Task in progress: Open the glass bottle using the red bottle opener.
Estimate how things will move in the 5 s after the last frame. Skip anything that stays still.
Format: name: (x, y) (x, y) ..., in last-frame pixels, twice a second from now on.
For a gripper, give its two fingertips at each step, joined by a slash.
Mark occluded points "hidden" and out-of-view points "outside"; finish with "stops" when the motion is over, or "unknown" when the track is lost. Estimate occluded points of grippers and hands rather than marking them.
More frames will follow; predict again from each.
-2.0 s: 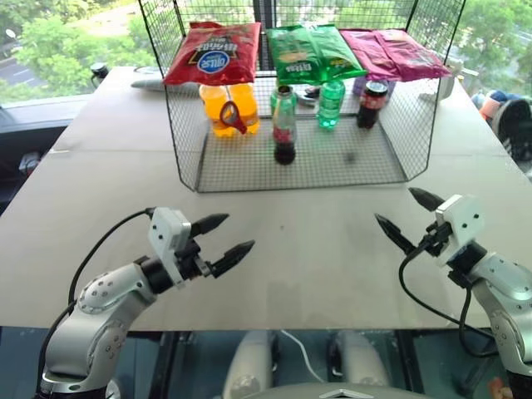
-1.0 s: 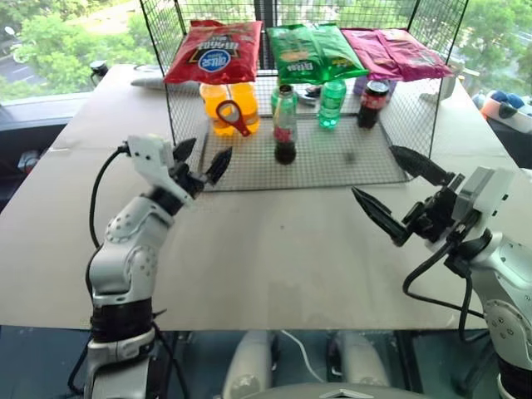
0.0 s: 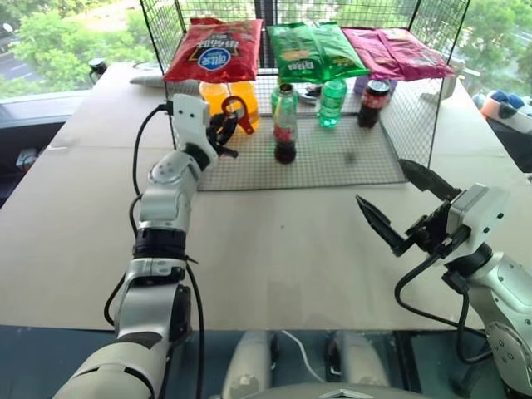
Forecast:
red bottle opener: (237, 113) (234, 116) (234, 116) (238, 117) (280, 153) (283, 149) (224, 114) (235, 119) (228, 118) stops
left gripper: (221, 115)/(237, 113) (224, 114)/(239, 113) (230, 114)/(237, 113) (234, 115)/(239, 116) (276, 149)/(279, 151) (280, 144)/(283, 146) (225, 109)/(228, 111) (232, 115)/(235, 117) (225, 114)/(229, 117) (222, 107)/(231, 112) (222, 110)/(233, 120)
right gripper: (356, 195)/(398, 159) (357, 195)/(399, 160) (354, 196)/(397, 160) (355, 192)/(398, 160) (342, 204)/(374, 168) (325, 203)/(357, 169) (321, 199)/(354, 165) (323, 201)/(357, 168) stops

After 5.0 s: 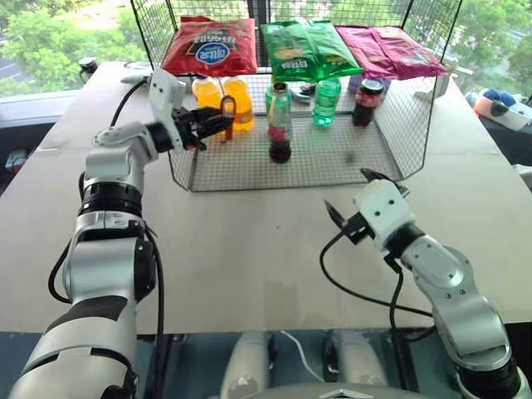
red bottle opener: (228, 116) (229, 115) (229, 117) (237, 129) (261, 141) (284, 147) (295, 146) (297, 147) (297, 149) stops
left gripper: (222, 110)/(233, 120) (219, 106)/(230, 115) (221, 110)/(227, 114) (228, 124)/(231, 127) (250, 136)/(253, 139) (273, 144)/(276, 147) (281, 141)/(285, 145) (282, 142)/(286, 145) (282, 142)/(285, 146) (280, 143)/(284, 146) (280, 143)/(284, 150)
right gripper: (325, 199)/(360, 170) (324, 199)/(360, 169) (324, 199)/(360, 169) (323, 198)/(356, 167) (313, 183)/(336, 160) (299, 169)/(316, 150) (292, 159)/(304, 136) (294, 159)/(303, 133) (295, 153)/(300, 144) (297, 161)/(306, 139) (297, 155)/(302, 146)

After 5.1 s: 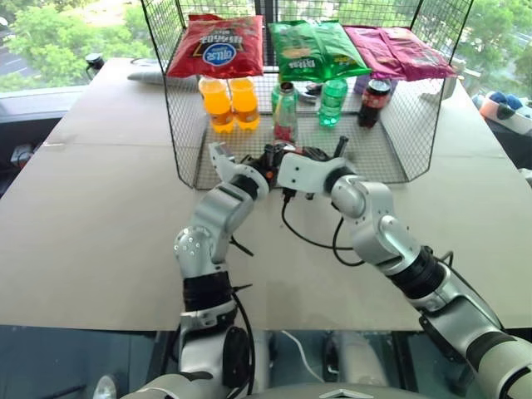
red bottle opener: (295, 152) (316, 154) (348, 157) (360, 155) (364, 155) (366, 156) (367, 157) (371, 162) (387, 175) (385, 182) (382, 181)
glass cola bottle: (285, 125) (283, 124) (283, 124) (283, 124) (283, 124) (286, 126) (289, 128) (293, 141) (302, 194) (303, 196) (303, 199)
red bottle cap: (286, 86) (283, 84) (283, 84) (283, 84) (283, 84) (283, 84) (283, 84) (286, 96) (302, 157) (308, 161) (308, 166)
left gripper: (280, 143)/(284, 151) (273, 165)/(278, 170) (244, 133)/(270, 150) (267, 111)/(293, 128) (274, 112)/(300, 120) (280, 112)/(306, 122) (286, 113)/(310, 125) (293, 123)/(315, 138) (303, 174)/(321, 197) (304, 180)/(320, 219) (306, 160)/(324, 199)
right gripper: (297, 154)/(300, 148) (323, 159)/(327, 154) (357, 166)/(362, 161) (368, 165)/(373, 160) (372, 166)/(377, 160) (373, 168)/(379, 162) (375, 169)/(381, 163) (379, 173)/(384, 167) (393, 186)/(399, 181) (391, 194)/(397, 189) (389, 193)/(395, 188)

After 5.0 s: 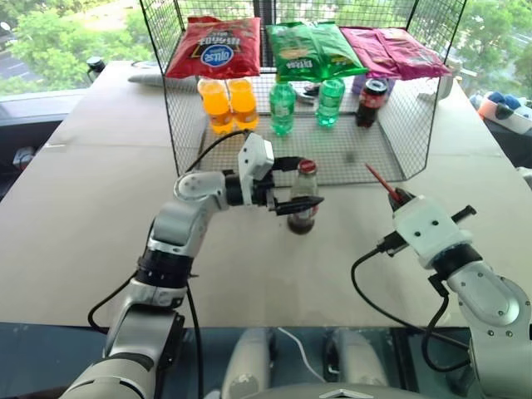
red bottle opener: (382, 181) (373, 178) (336, 165) (336, 175) (325, 172) (322, 170) stops
left gripper: (306, 160)/(324, 199) (312, 170)/(321, 189) stops
right gripper: (389, 193)/(395, 188) (381, 188)/(387, 182) (349, 175)/(354, 166) (349, 184)/(355, 175) (339, 183)/(345, 173) (334, 181)/(340, 172) stops

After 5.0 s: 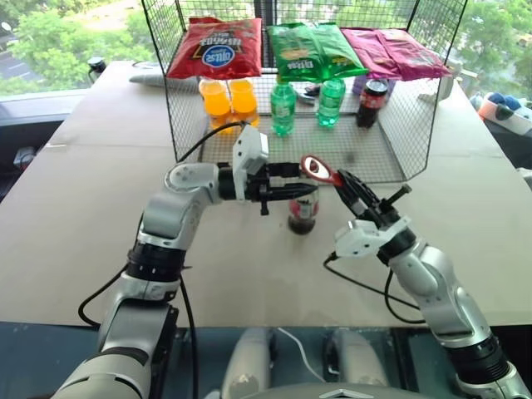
red bottle opener: (321, 170) (322, 171) (319, 169) (317, 167) (319, 164) (323, 161) (328, 159) (368, 141) (365, 221) (374, 235) (371, 235)
glass cola bottle: (305, 199) (305, 199) (306, 199) (307, 199) (309, 201) (311, 204) stops
red bottle cap: (313, 165) (313, 165) (311, 164) (308, 163) (299, 193) (285, 242) (271, 292) (291, 363) hidden hidden hidden
left gripper: (310, 170)/(318, 188) (310, 170)/(318, 189) (309, 169)/(318, 188) (307, 168)/(317, 187) (309, 170)/(319, 189) (313, 173)/(322, 193) (318, 176)/(326, 197) (319, 177)/(328, 197) (320, 176)/(329, 196) (320, 175)/(329, 198) (319, 167)/(326, 206)
right gripper: (334, 179)/(338, 170) (335, 180)/(340, 170) (335, 176)/(338, 167) (334, 173)/(337, 164) (336, 171)/(339, 161) (339, 167)/(342, 158) (343, 164)/(346, 155) (372, 158)/(380, 151) (360, 235)/(370, 232) (355, 240)/(382, 238) (362, 233)/(396, 227)

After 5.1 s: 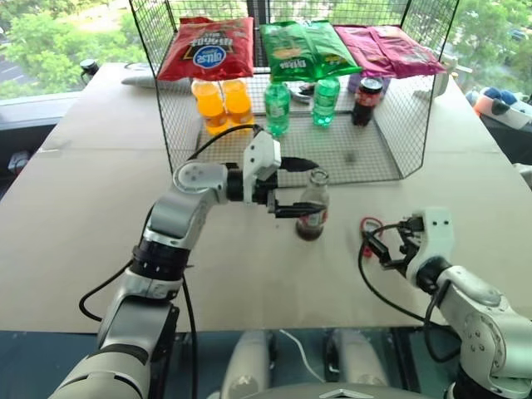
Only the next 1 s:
left gripper: (319, 165)/(326, 208) (256, 176)/(275, 204) (224, 199)/(245, 226)
right gripper: (363, 232)/(399, 224) (389, 246)/(426, 225) (409, 268)/(441, 241)

